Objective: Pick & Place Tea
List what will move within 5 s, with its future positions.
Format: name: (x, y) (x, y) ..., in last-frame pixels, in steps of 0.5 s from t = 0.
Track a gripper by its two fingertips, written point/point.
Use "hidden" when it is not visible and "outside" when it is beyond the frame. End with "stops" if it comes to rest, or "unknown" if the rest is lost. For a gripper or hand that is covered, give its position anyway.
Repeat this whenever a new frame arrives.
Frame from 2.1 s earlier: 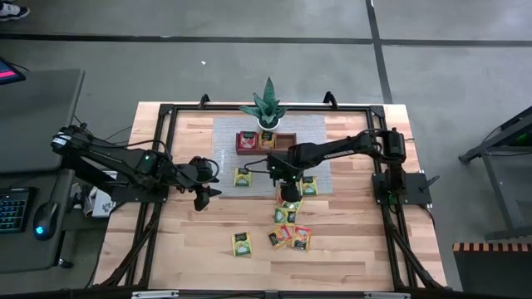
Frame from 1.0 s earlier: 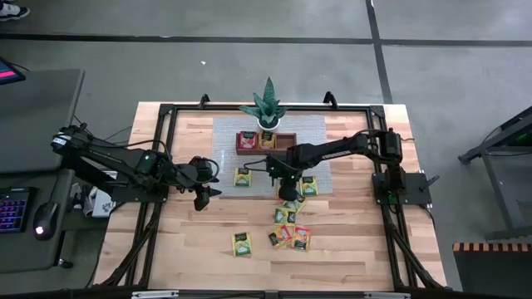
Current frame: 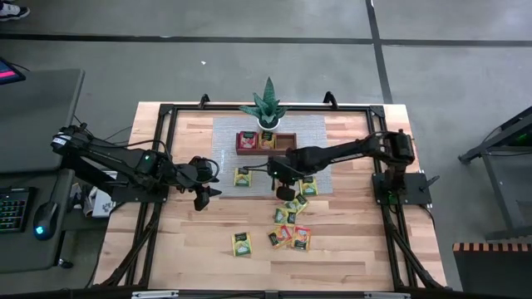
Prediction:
robot's right gripper: (282, 178)/(282, 178) (273, 163)/(273, 163) (269, 153)/(269, 153) (266, 149)/(266, 149) (267, 141)/(267, 141) (265, 134)/(265, 134) (265, 134)/(265, 134) (265, 134)/(265, 134) (265, 134)/(265, 134) (265, 136)/(266, 132) (263, 140)/(264, 132)

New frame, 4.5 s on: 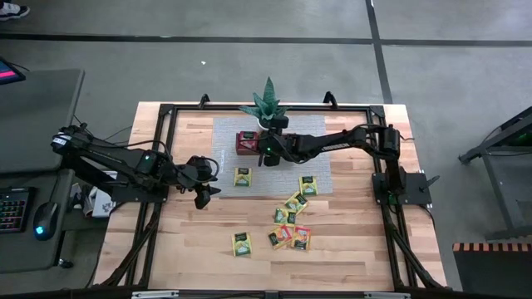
orange tea packet 2: (280, 237) (280, 237) (280, 237) (280, 237) (280, 237) (280, 237) (280, 237) (277, 236) (272, 234) (267, 233) (263, 228)
robot's left gripper: (218, 180)/(221, 191) (218, 180)/(221, 191) (218, 180)/(221, 191) (218, 180)/(221, 191) (219, 181)/(222, 191) (236, 197)/(239, 207) (250, 222)/(253, 231) (256, 238)/(260, 242) (259, 243)/(264, 245) (253, 235)/(260, 237) (252, 224)/(260, 225)
robot's right gripper: (265, 136)/(266, 132) (263, 140)/(264, 132) (261, 148)/(263, 141) (269, 165)/(272, 157) (280, 203)/(281, 195) (288, 216)/(288, 214) (288, 234)/(288, 234) (287, 241)/(287, 241) (286, 240)/(286, 240) (276, 235)/(276, 235) (273, 231)/(273, 231)

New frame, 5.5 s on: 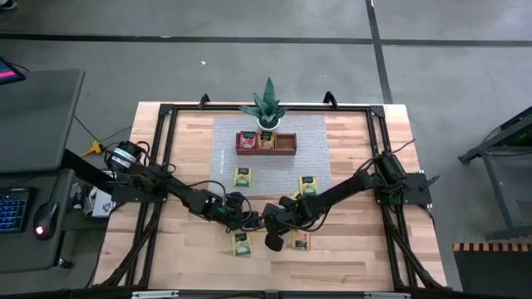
orange tea packet 2: (261, 223) (261, 223) (261, 223) (260, 223) (261, 223) (261, 223) (262, 221) (263, 219) (255, 196) (255, 168) (263, 148)
robot's left gripper: (250, 221)/(259, 222) (252, 221)/(260, 222) (251, 221)/(260, 222) (253, 221)/(261, 222) (255, 221)/(260, 221) (260, 225)/(260, 225) (259, 224)/(259, 224) (255, 217)/(255, 217) (252, 196)/(252, 196) (247, 160)/(247, 160) (254, 144)/(254, 144)
robot's right gripper: (269, 227)/(269, 227) (268, 228)/(268, 228) (270, 227)/(270, 227) (269, 229)/(269, 229) (269, 228)/(269, 228) (268, 229)/(268, 229) (267, 228)/(267, 228) (281, 213)/(281, 213) (312, 194)/(312, 194) (320, 190)/(320, 190) (321, 184)/(321, 184)

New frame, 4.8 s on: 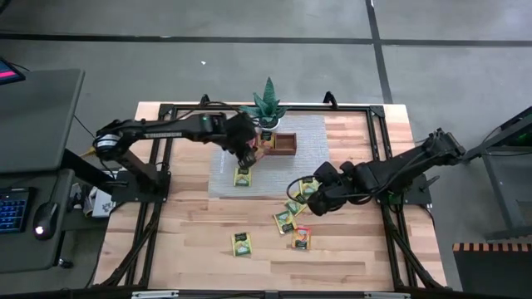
robot's left gripper: (251, 150)/(251, 150) (260, 136)/(260, 136) (261, 138)/(261, 138) (262, 138)/(262, 138) (262, 138)/(262, 138) (262, 134)/(262, 140) (256, 132)/(258, 140) (248, 130)/(250, 138) (230, 130)/(233, 138) (227, 157)/(231, 165) (239, 204)/(242, 212)
robot's right gripper: (321, 187)/(321, 187) (321, 184)/(321, 184) (321, 184)/(321, 184) (321, 184)/(321, 184) (321, 184)/(321, 184) (321, 184)/(321, 184) (321, 184)/(321, 184) (321, 184)/(321, 184) (322, 188)/(322, 188) (322, 210)/(322, 210) (316, 237)/(316, 237)

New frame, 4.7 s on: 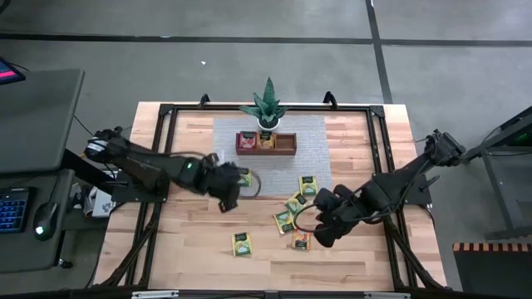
green tea packet 1: (284, 222) (284, 222) (284, 222) (284, 222) (281, 222) (272, 220) (268, 217) (267, 215) (267, 215) hidden hidden
robot's left gripper: (230, 176)/(234, 184) (242, 218)/(245, 226) (236, 229)/(239, 236) (235, 233)/(238, 240) (235, 235)/(237, 243) (231, 226)/(234, 234) (234, 232)/(238, 239) (246, 232)/(251, 238) (249, 230)/(254, 236) (254, 239)/(258, 245) (251, 236)/(255, 242)
robot's right gripper: (318, 219)/(318, 219) (313, 243)/(313, 243) (306, 234)/(306, 234) (306, 234)/(306, 234) (306, 234)/(306, 234) (280, 240)/(280, 240) (273, 231)/(273, 231) stops

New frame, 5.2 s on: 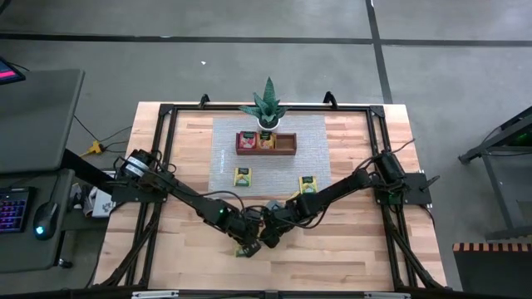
robot's left gripper: (250, 236)/(254, 242) (246, 235)/(251, 245) (249, 235)/(254, 245) (251, 233)/(256, 243) (253, 237)/(257, 247) (253, 236)/(258, 245) (253, 232)/(260, 240) (255, 230)/(260, 237) (257, 233)/(257, 233) (255, 231)/(255, 231) (253, 229)/(253, 229)
robot's right gripper: (275, 230)/(275, 230) (275, 230)/(275, 230) (274, 230)/(274, 230) (273, 232)/(273, 232) (270, 232)/(270, 232) (266, 231)/(266, 231) (264, 232)/(264, 232) (263, 233)/(263, 233) (263, 233)/(263, 233) (264, 232)/(264, 232) (270, 219)/(270, 219)

